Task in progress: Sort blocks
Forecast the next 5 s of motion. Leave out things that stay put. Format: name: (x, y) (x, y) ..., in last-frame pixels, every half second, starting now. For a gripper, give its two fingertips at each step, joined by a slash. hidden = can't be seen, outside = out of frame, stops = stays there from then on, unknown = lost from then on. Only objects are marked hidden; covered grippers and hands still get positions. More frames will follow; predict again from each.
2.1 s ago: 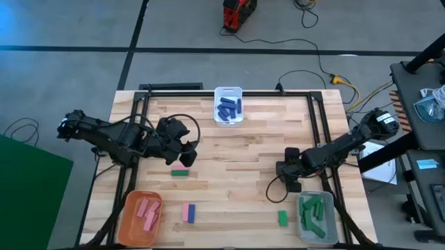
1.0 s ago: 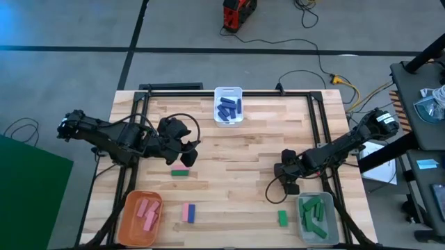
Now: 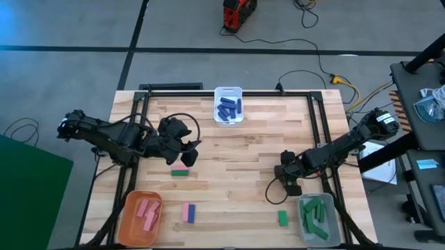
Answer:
green block: hidden hidden hidden hidden (286, 184) (305, 207) (311, 213) (311, 216) (312, 220) (314, 224) (315, 228)
left gripper: (202, 141)/(192, 131) (202, 141)/(192, 131) (202, 140)/(193, 129) (203, 139)/(194, 127) (205, 138)/(196, 126) (205, 138)/(196, 126) (206, 138)/(197, 126) (206, 137)/(197, 126) (205, 139)/(197, 128) (204, 146)/(196, 135) (202, 152)/(192, 142)
right gripper: (283, 184)/(280, 165) (283, 183)/(280, 166) (282, 183)/(280, 167) (283, 185)/(281, 168) (288, 192)/(285, 176) (307, 214)/(304, 198) (314, 221)/(310, 205) (316, 224)/(311, 207) (311, 222)/(307, 201) (296, 207)/(296, 185) (280, 189)/(284, 167)

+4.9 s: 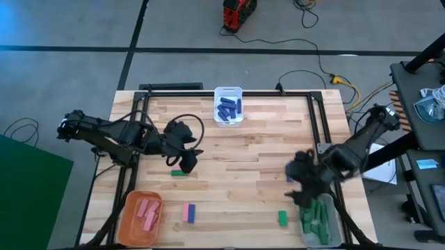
left gripper: (204, 151)/(196, 140) (195, 157)/(175, 151) (191, 162)/(168, 160) (191, 163)/(168, 161) (191, 164)/(168, 162) (191, 165)/(169, 165) stops
right gripper: (284, 194)/(288, 172) (261, 165)/(268, 147) (254, 158)/(263, 140) stops

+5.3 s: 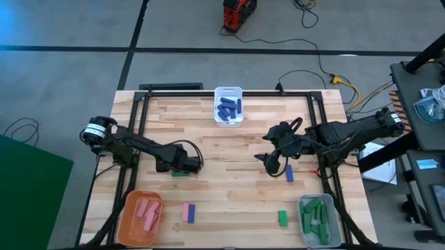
left gripper: (189, 167)/(172, 167) (189, 167)/(172, 167) (195, 165)/(177, 162) (169, 179)/(153, 181) (146, 199)/(133, 209) (145, 203)/(130, 215) (156, 200)/(147, 199) (172, 196)/(172, 176) (186, 193)/(187, 172) (197, 186)/(197, 166) (203, 179)/(200, 160)
right gripper: (254, 156)/(263, 138) (254, 156)/(263, 138) (254, 156)/(263, 138) (254, 153)/(262, 135) (254, 153)/(262, 134) (254, 152)/(262, 133) (253, 152)/(262, 134) (254, 155)/(261, 138) (257, 168)/(261, 152) (263, 167)/(265, 151) (273, 167)/(274, 152)

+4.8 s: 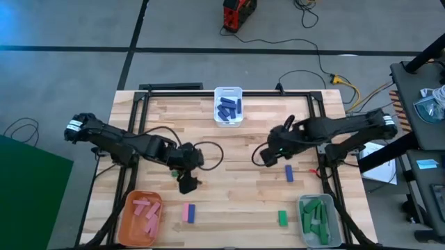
blue block: (289, 174) (289, 174) (289, 174) (290, 174) (291, 174) hidden hidden hidden (230, 110) stops
left gripper: (202, 183)/(200, 162) (204, 174)/(201, 156) (208, 170)/(202, 152) (213, 162)/(206, 145) (214, 157)/(206, 142) (214, 155)/(205, 140) (212, 154)/(203, 139) (209, 154)/(199, 140) (205, 154)/(195, 141) (202, 156)/(193, 143) (200, 158)/(191, 145)
right gripper: (268, 165)/(268, 149) (280, 170)/(283, 158) (282, 172)/(294, 167) (284, 172)/(294, 169) (278, 162)/(284, 160) (257, 139)/(262, 135) (245, 126)/(248, 120) (237, 120)/(240, 112) (230, 114)/(232, 104) (243, 119)/(243, 109) (262, 126)/(258, 116)

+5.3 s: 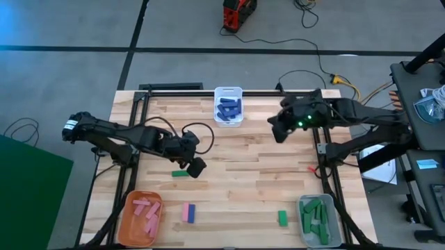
green block: (180, 173) (180, 173) (180, 173) (180, 173) (180, 173) (189, 170) (210, 162) (233, 153) (241, 149) (243, 149) hidden
left gripper: (198, 160)/(189, 147) (192, 166)/(186, 152) (187, 172)/(184, 158) (181, 178)/(181, 164) (181, 178)/(181, 167) (190, 173)/(190, 167) (211, 165)/(211, 159) (234, 156)/(234, 150) (242, 153)/(241, 147) (243, 152)/(242, 146) (243, 153)/(240, 140)
right gripper: (273, 131)/(268, 120) (274, 135)/(274, 122) (276, 139)/(280, 124) (277, 144)/(286, 126) (277, 144)/(286, 126) (277, 143)/(286, 126) (270, 143)/(281, 129) (254, 149)/(264, 137) (246, 152)/(252, 140) (244, 151)/(247, 144) (252, 153)/(254, 147)

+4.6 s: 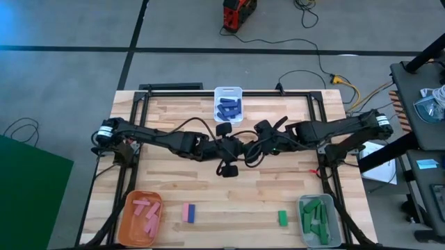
green block: (243, 149) hidden hidden hidden (308, 205) (309, 204) (310, 202) stops
left gripper: (243, 152)/(242, 146) (243, 154)/(239, 138) (242, 154)/(237, 135) (240, 153)/(236, 134) (238, 152)/(234, 132) (232, 153)/(227, 134) (223, 156)/(218, 138) (213, 159)/(208, 142) (206, 181)/(201, 163) (198, 204)/(194, 184) (191, 222)/(188, 201)
right gripper: (244, 151)/(246, 144) (254, 154)/(257, 148) (269, 166)/(270, 160) (285, 184)/(285, 177) (301, 202)/(301, 194) (302, 201)/(300, 191) (291, 187)/(288, 174) (281, 173)/(277, 158) (276, 163)/(273, 147) (271, 153)/(269, 137) (267, 144)/(266, 128)

